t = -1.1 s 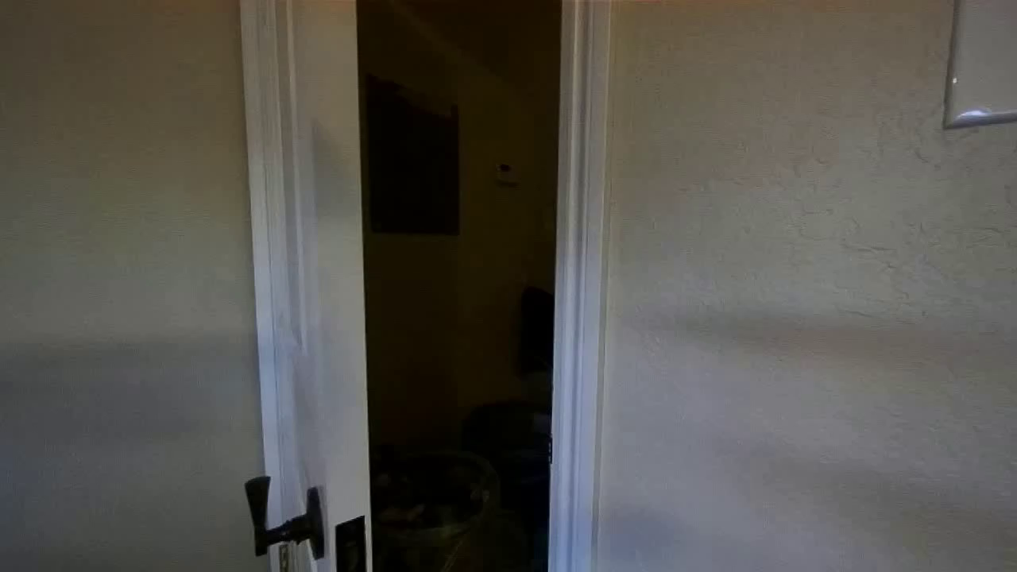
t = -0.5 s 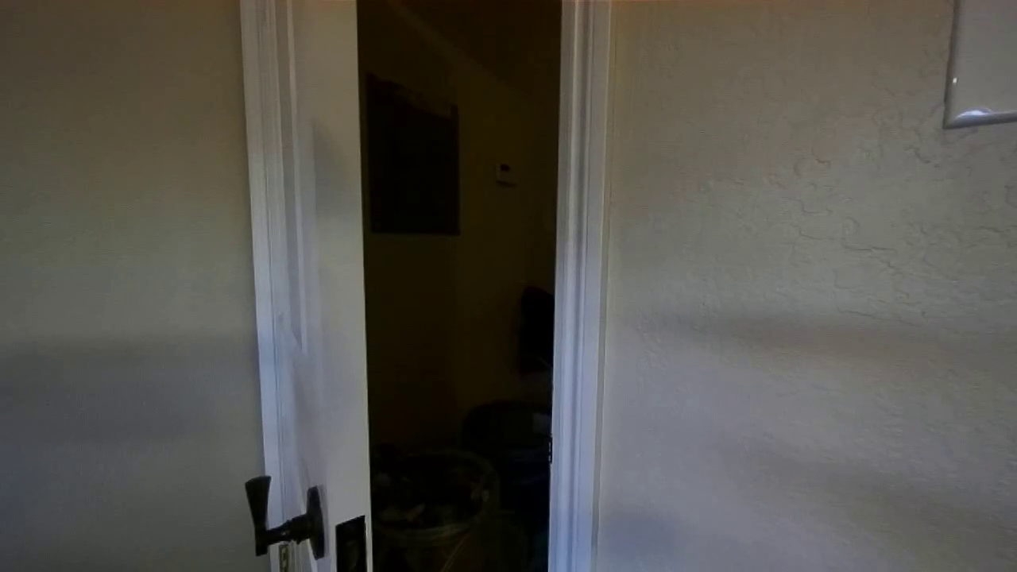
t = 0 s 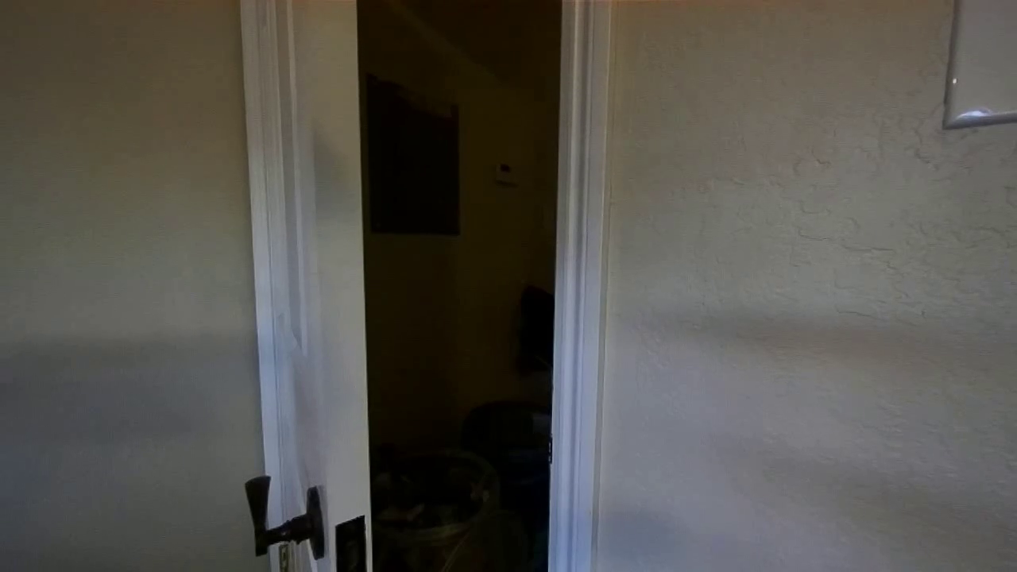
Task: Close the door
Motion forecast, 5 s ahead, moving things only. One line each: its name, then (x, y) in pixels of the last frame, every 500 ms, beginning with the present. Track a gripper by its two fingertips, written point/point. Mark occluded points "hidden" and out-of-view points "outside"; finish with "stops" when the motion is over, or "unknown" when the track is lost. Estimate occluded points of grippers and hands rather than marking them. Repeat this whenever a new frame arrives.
gripper: outside outside outside outside outside outside outside (47, 322)/(85, 315) (159, 327)/(168, 317) (235, 304)/(234, 302) (299, 317)/(298, 317)

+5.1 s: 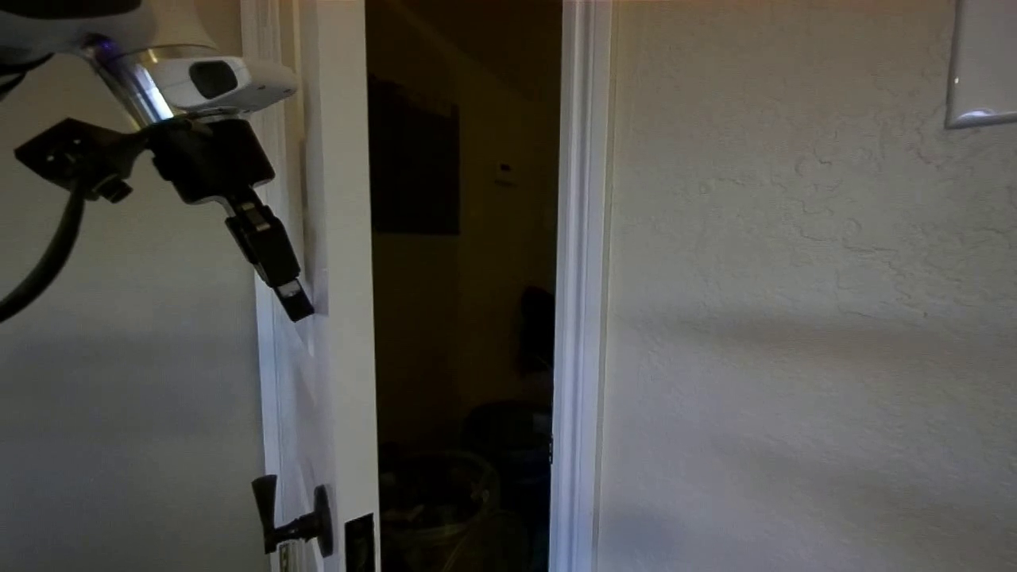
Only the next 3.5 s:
white paneled door: (329, 283) (354, 283) (378, 283) (397, 283) (410, 283) stops
gripper: (304, 318)/(303, 317) (361, 317)/(360, 316) (410, 317)/(408, 317) (457, 308)/(456, 308) (496, 299)/(495, 299) (512, 297)/(510, 297) (501, 302)/(499, 301) (432, 309)/(423, 308)

